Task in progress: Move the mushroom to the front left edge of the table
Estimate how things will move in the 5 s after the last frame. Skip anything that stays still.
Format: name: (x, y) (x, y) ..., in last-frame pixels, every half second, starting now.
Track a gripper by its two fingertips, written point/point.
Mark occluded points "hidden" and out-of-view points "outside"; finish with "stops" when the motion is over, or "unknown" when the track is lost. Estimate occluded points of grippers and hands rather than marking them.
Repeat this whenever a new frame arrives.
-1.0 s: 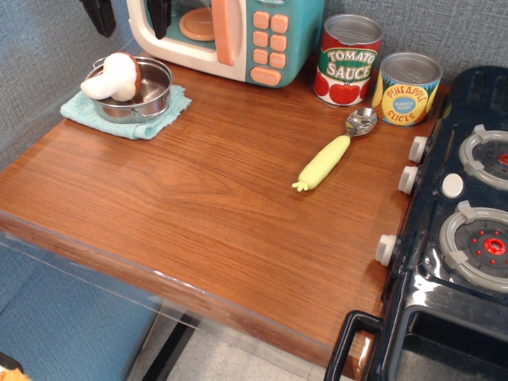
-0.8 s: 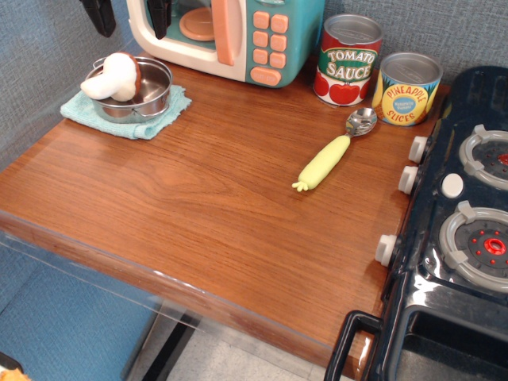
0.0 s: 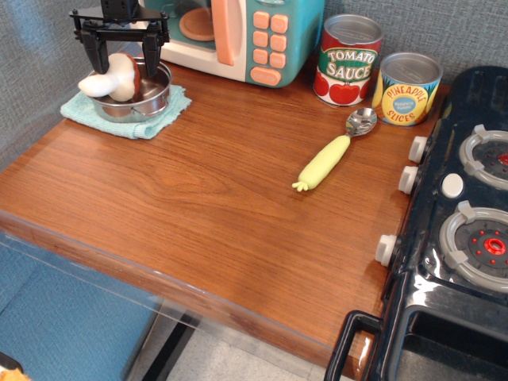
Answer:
plush mushroom with brown cap: (113, 79) (112, 78) (122, 67) (128, 69) (44, 87) (28, 115) (79, 163) (108, 216) (113, 226) stops
black robot gripper: (102, 73)/(152, 76) (100, 77)/(145, 83) (113, 65)/(147, 69) (121, 67)/(157, 73) (37, 86)/(75, 91) (6, 106)/(46, 109) (4, 110)/(59, 109) (3, 104)/(59, 101) stops

